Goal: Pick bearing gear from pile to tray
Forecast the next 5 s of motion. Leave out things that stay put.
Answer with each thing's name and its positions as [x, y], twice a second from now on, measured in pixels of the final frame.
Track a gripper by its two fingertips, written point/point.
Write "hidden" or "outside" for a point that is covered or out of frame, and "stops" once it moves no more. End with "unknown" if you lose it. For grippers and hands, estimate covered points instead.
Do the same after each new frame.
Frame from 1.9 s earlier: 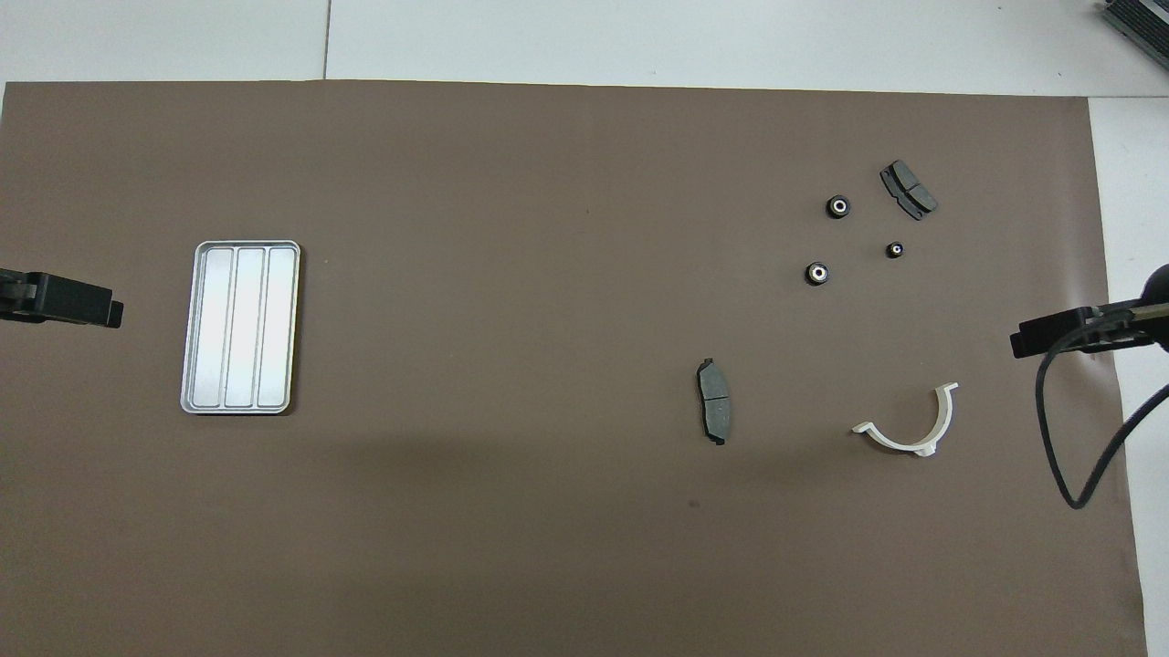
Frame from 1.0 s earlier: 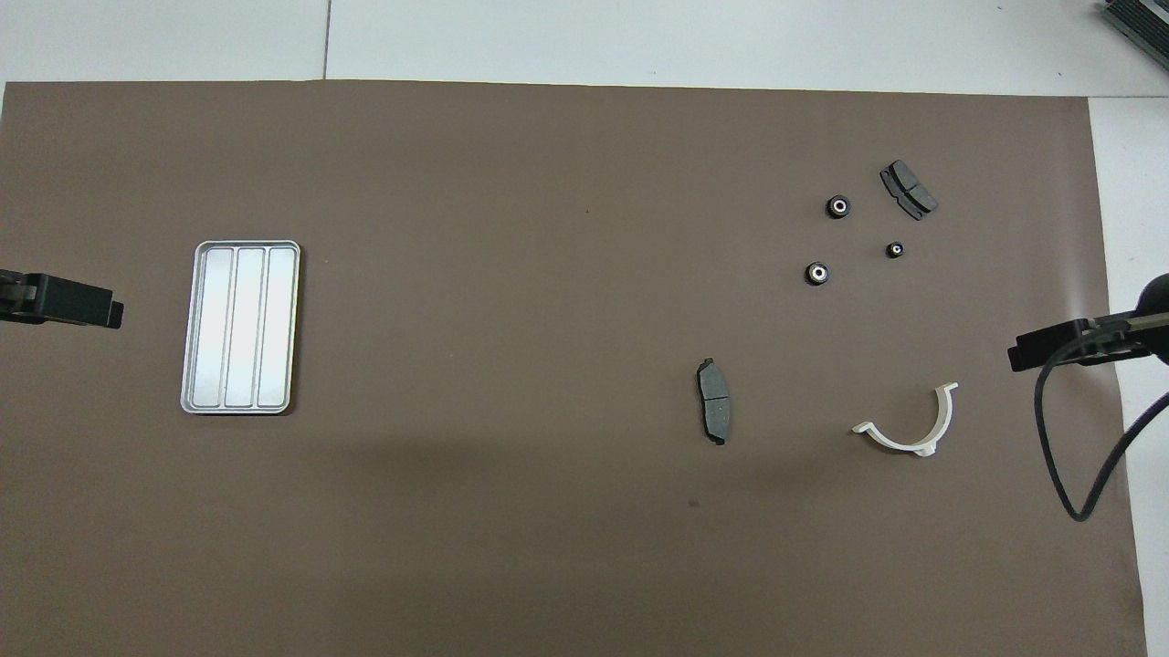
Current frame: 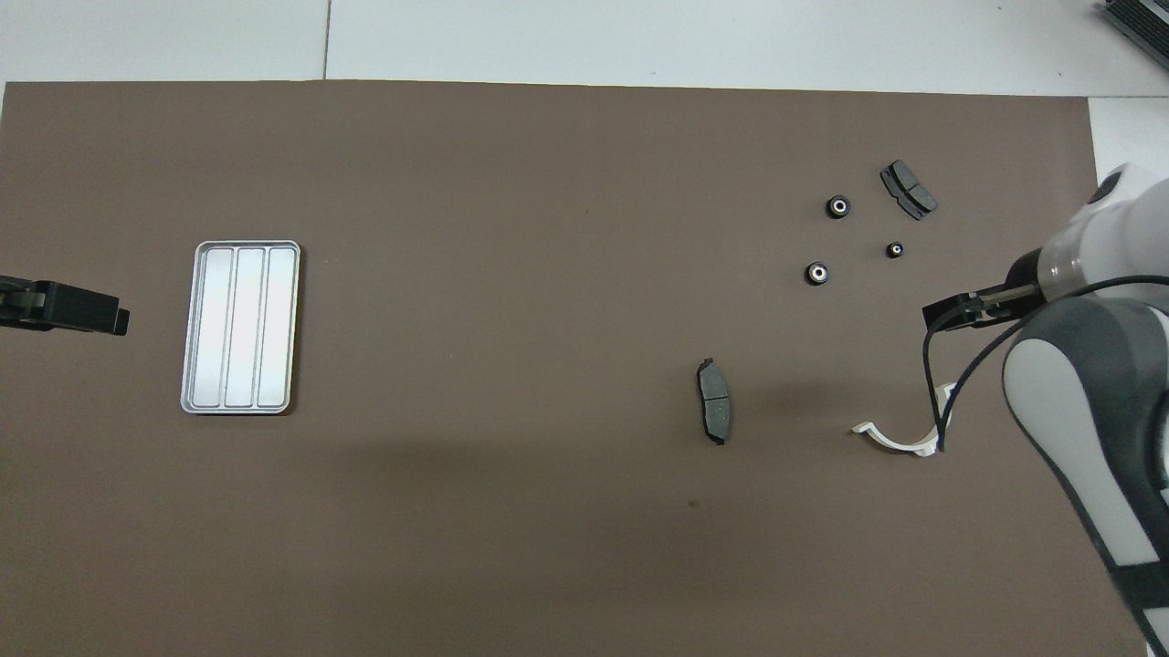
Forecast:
robot's right gripper: [1010, 305]/[930, 320] [982, 254]/[910, 266] [967, 232]/[900, 242] [945, 218]/[885, 225] [935, 227]/[881, 233] [924, 234]/[884, 237] [917, 243]/[882, 244] [914, 248]/[883, 248] [908, 249]/[888, 249] [906, 249]/[890, 248] [894, 234]/[878, 235]

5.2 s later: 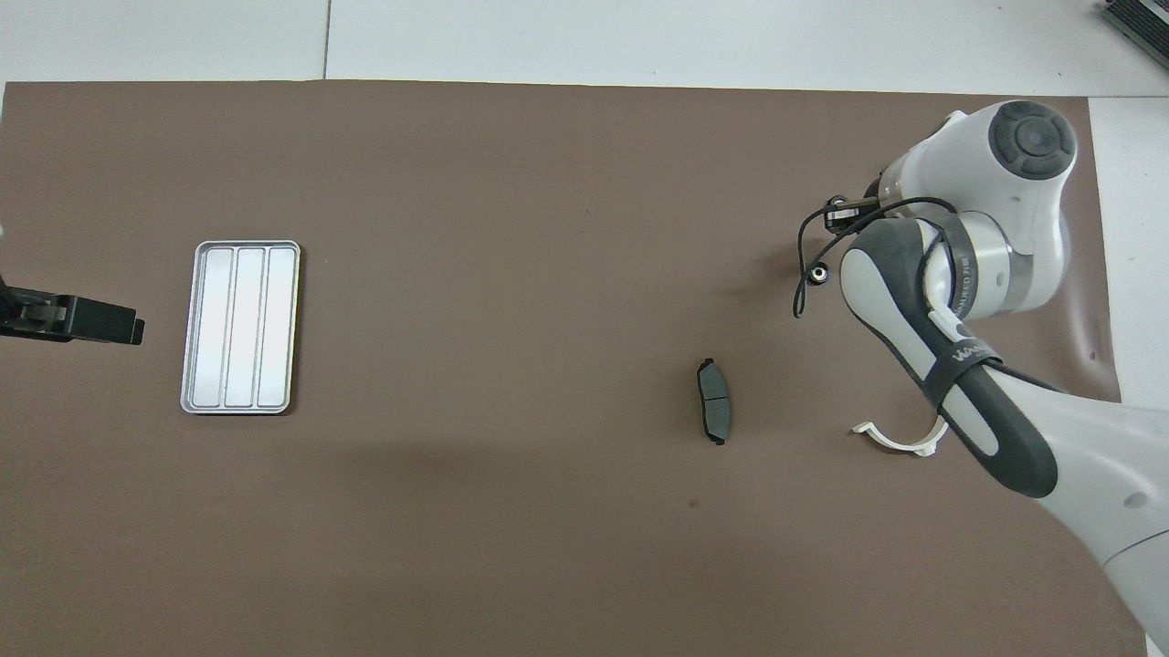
robot's left gripper: [130, 330]/[28, 323] [158, 322]/[56, 310] [172, 299]/[73, 287] [210, 280]/[122, 277] [243, 268]/[163, 276] [325, 268]/[252, 288] [431, 309]/[370, 340] [471, 343]/[439, 361] [472, 355]/[447, 370] [471, 359]/[458, 367] [364, 302]/[347, 308]
robot's right gripper: [852, 225]/[836, 227] [691, 236]/[674, 240] [551, 272]/[535, 277] [488, 317]/[472, 324] [480, 363]/[447, 375] [523, 337]/[478, 348] [654, 259]/[609, 266] [797, 216]/[753, 221] [857, 199]/[813, 202] [869, 201]/[826, 204] [856, 207]/[819, 211]

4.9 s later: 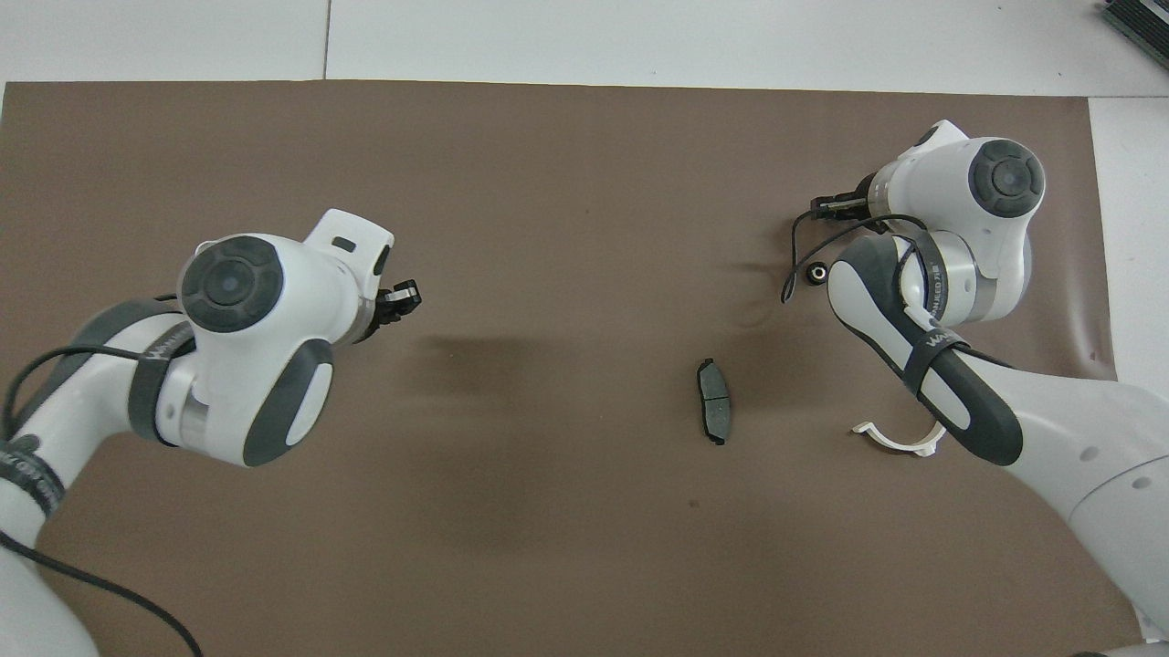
black bearing gear: [837, 206] [837, 206] [788, 208] [696, 210] [589, 244] [464, 314] [438, 346] hidden [446, 350] stops
robot's left gripper: [392, 311]/[376, 317] [231, 296]/[213, 300] [238, 336]/[222, 339] [249, 348]/[233, 351] [243, 297]/[227, 299] [253, 281]/[198, 285] [280, 272]/[206, 283] [366, 275]/[294, 294] [452, 304]/[388, 324] [464, 336]/[419, 353] [468, 346]/[428, 360]
robot's right gripper: [858, 206]/[819, 210] [849, 209]/[824, 211] [841, 209]/[820, 211] [741, 205]/[720, 211] [588, 231]/[567, 242] [471, 306]/[450, 319] [444, 351]/[422, 364] [486, 316]/[457, 331] [612, 237]/[583, 248] [752, 219]/[720, 227] [837, 226]/[803, 233]

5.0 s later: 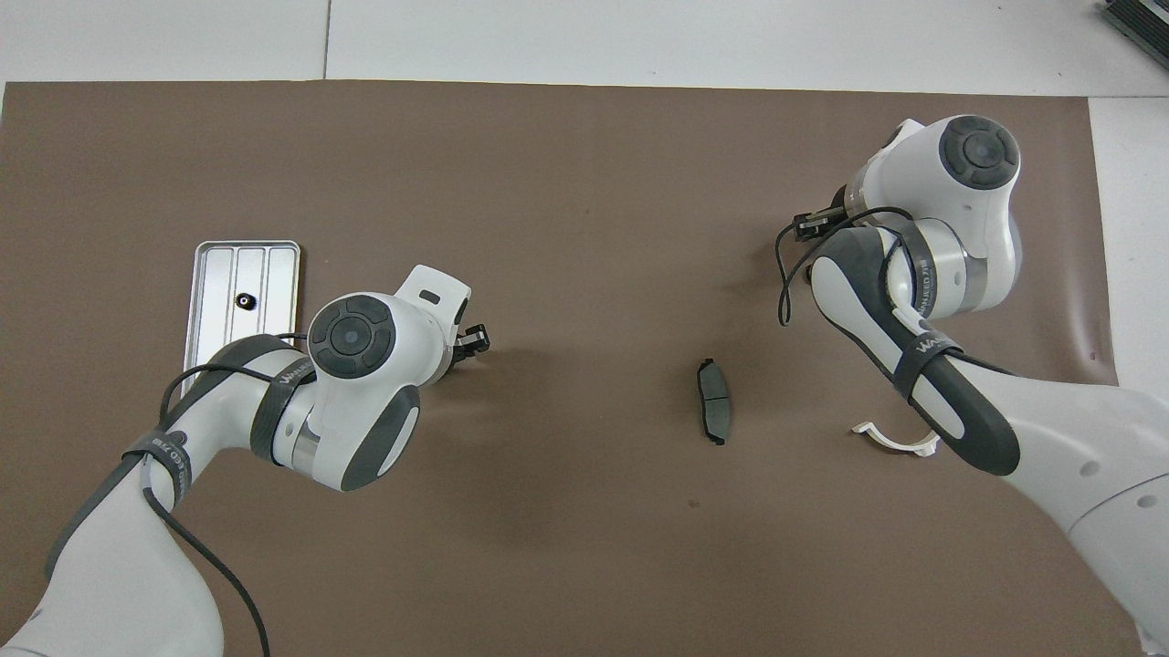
black bearing gear: [446, 350] [446, 350] [408, 336] [306, 310] [219, 337] [248, 369] [258, 370] [258, 370] [258, 370] [258, 370] hidden
black bearing gear: [816, 274] [816, 274] hidden hidden hidden hidden hidden hidden hidden hidden [447, 297]
robot's left gripper: [468, 346]/[428, 360] [464, 340]/[427, 353] [447, 331]/[425, 339] [306, 298]/[280, 304] [226, 333]/[201, 337] [253, 364]/[228, 366] [266, 337]/[199, 344] [211, 283]/[132, 292] [250, 258]/[173, 271] [291, 243]/[218, 258] [411, 249]/[348, 272]
robot's right gripper: [838, 226]/[804, 233] [832, 243]/[799, 249] [836, 259]/[804, 266] [834, 267]/[804, 274] [830, 272]/[806, 277] [816, 256]/[793, 262] [673, 219]/[650, 227] [521, 242]/[497, 252] [457, 272]/[434, 282] [469, 284]/[437, 297] [551, 261]/[513, 275]

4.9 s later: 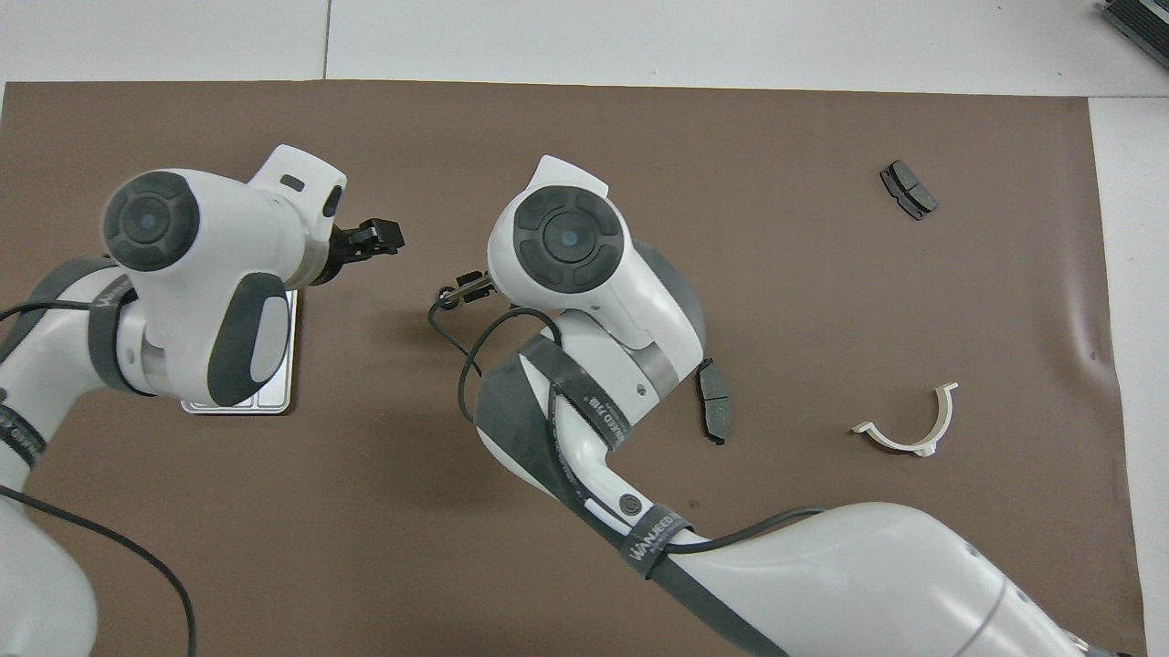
black bearing gear: [447, 297] hidden hidden hidden [307, 277] [198, 326] [217, 369] stops
robot's left gripper: [387, 243]/[322, 266] [487, 285]/[430, 307] [467, 285]/[426, 301] [455, 285]/[434, 294] [305, 260]/[280, 267] [199, 320]/[174, 324] [221, 357]/[186, 361] [229, 313]/[159, 318] [224, 303]/[144, 302] [160, 316]/[62, 311] [121, 319]/[14, 315]
robot's right gripper: [536, 265]/[499, 278] [730, 236]/[689, 252] [936, 248]/[892, 260] [992, 260]/[948, 268] [1015, 270]/[964, 280] [1048, 257]/[971, 285] [1124, 233]/[1036, 257] outside/[1113, 307] outside/[1111, 338] outside/[1131, 361] outside/[1131, 320]

